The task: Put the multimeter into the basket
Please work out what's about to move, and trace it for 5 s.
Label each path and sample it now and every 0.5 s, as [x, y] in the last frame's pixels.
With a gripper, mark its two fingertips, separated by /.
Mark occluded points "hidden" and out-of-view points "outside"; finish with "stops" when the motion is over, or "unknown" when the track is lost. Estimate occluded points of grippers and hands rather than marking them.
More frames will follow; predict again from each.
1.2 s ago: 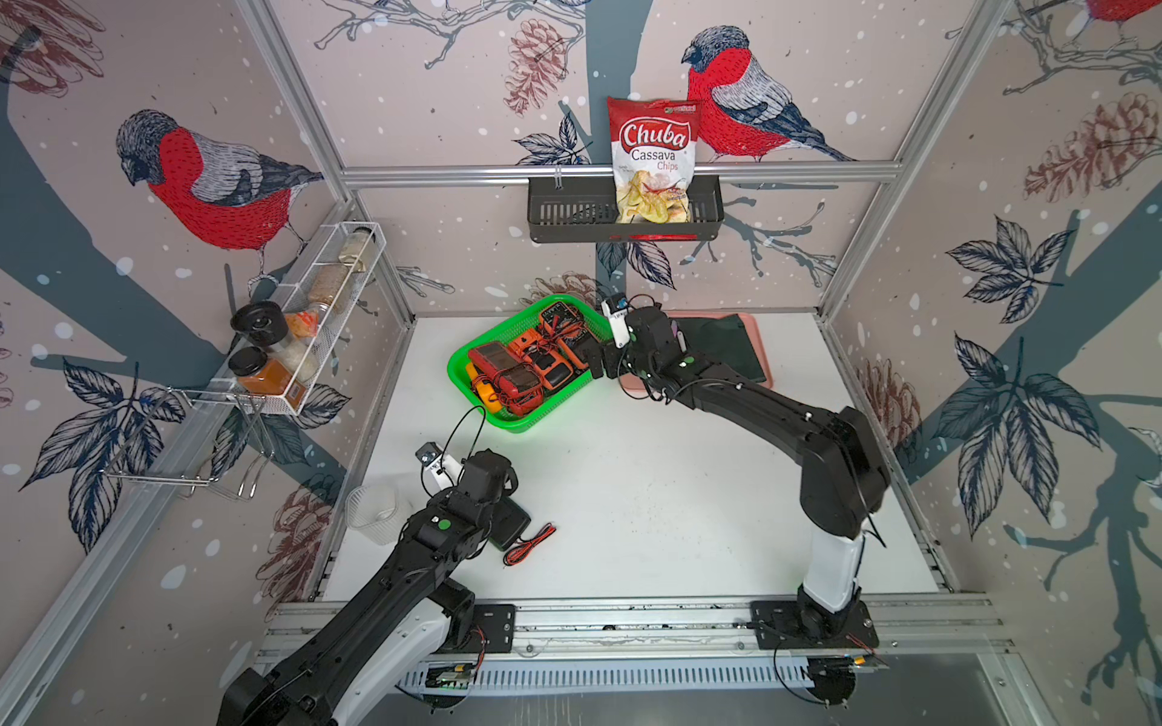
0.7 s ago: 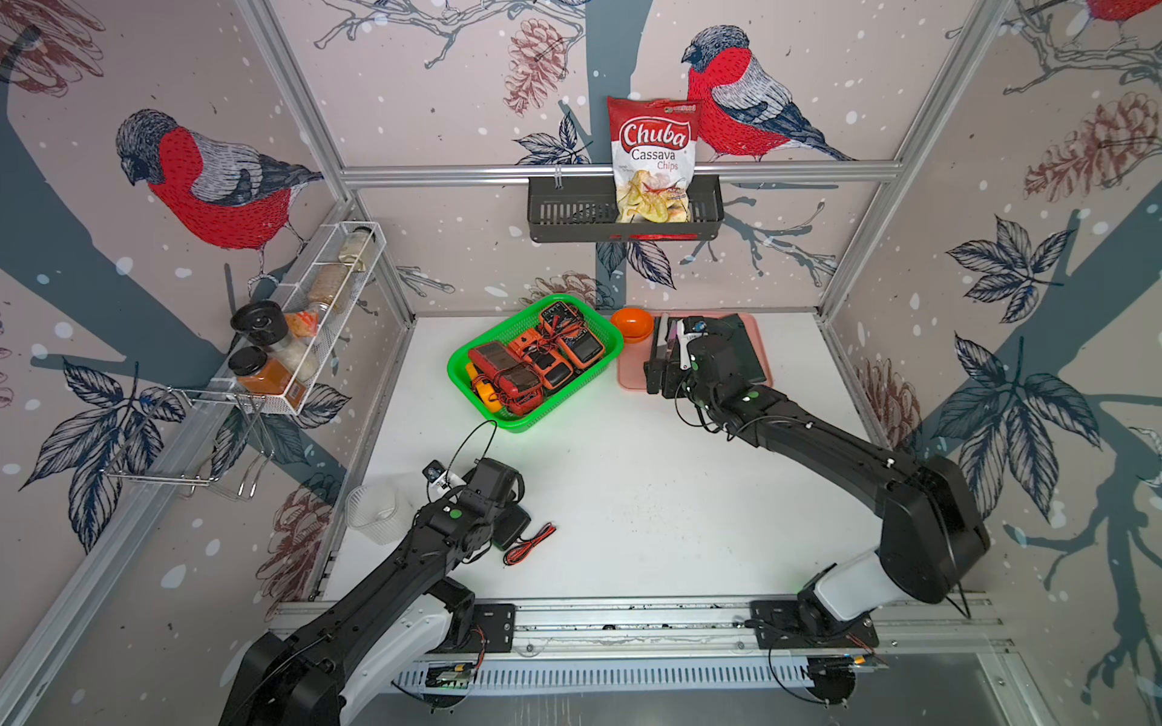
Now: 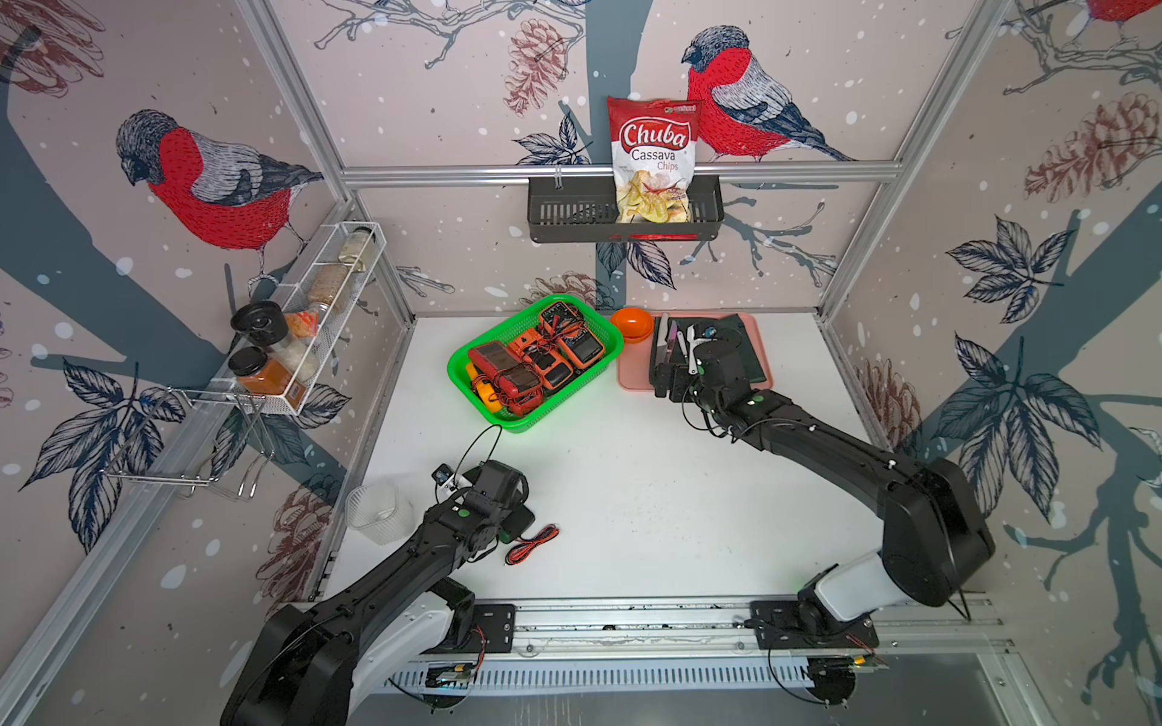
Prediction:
black multimeter with red leads: [503, 515] [498, 520] [494, 525] [496, 508] [501, 437] [517, 356] [528, 331] [528, 337] stops
robot's left gripper: [469, 525]/[503, 490] [468, 526]/[503, 491] [466, 535]/[501, 499] [475, 520]/[502, 487] [463, 449]/[491, 415] [488, 347]/[516, 316] [499, 330]/[527, 306] [508, 345]/[535, 322] [513, 350]/[538, 324] [501, 353]/[530, 322] [465, 397]/[503, 369]
robot's right gripper: [654, 370]/[696, 371] [651, 372]/[693, 373] [652, 373]/[693, 373] [652, 374]/[693, 374] [665, 372]/[707, 374] [678, 373]/[720, 376] [683, 378]/[726, 382] [679, 382]/[720, 386] [676, 384]/[717, 388] [694, 374]/[738, 380] [778, 381]/[825, 403]

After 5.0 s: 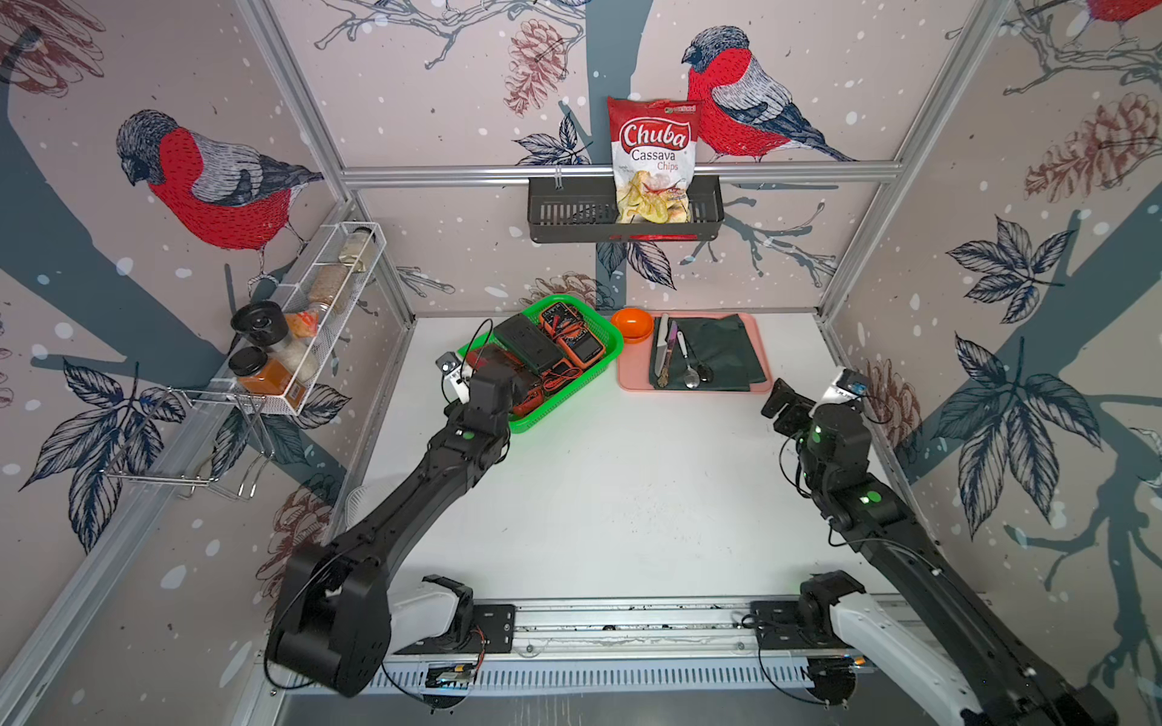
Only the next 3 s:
robot's left gripper: [465, 397]/[503, 369] [447, 431]/[492, 414] [431, 439]/[480, 426] [436, 426]/[483, 418] [448, 415]/[494, 413] [464, 403]/[506, 409] [464, 403]/[507, 409]
robot's right gripper: [777, 381]/[825, 402] [817, 408]/[861, 439] [810, 427]/[856, 453] [799, 412]/[844, 432] [781, 411]/[827, 423] [770, 399]/[815, 406] [778, 399]/[824, 411]

